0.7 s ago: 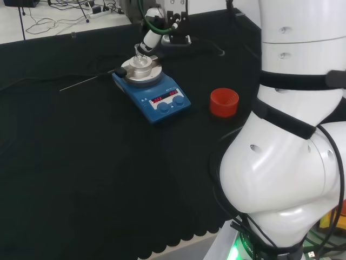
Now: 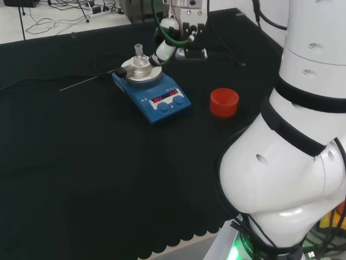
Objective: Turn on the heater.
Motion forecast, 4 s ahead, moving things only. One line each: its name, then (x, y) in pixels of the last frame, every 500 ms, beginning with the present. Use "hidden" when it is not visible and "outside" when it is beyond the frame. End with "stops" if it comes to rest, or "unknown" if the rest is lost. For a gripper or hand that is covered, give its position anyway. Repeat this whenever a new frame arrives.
robot's hand: (155, 53) (172, 81) (174, 96) (176, 104) (178, 105) (178, 107) (179, 109) stops

